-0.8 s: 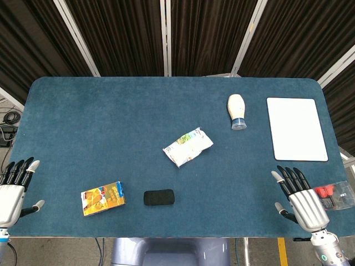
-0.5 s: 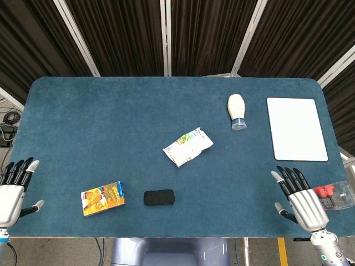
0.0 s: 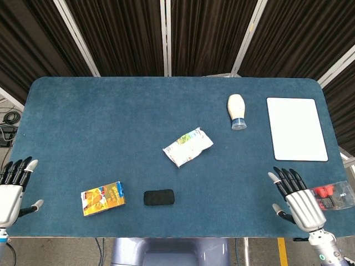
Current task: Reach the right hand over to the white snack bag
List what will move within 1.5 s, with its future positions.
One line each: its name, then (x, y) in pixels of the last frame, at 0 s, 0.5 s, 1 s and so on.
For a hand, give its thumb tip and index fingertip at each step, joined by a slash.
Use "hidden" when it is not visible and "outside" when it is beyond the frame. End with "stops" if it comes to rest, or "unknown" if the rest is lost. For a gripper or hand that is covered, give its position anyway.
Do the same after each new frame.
right robot hand: (274, 205)/(269, 173) (246, 189)/(237, 164) (216, 176)/(205, 157) (197, 164)/(188, 147)

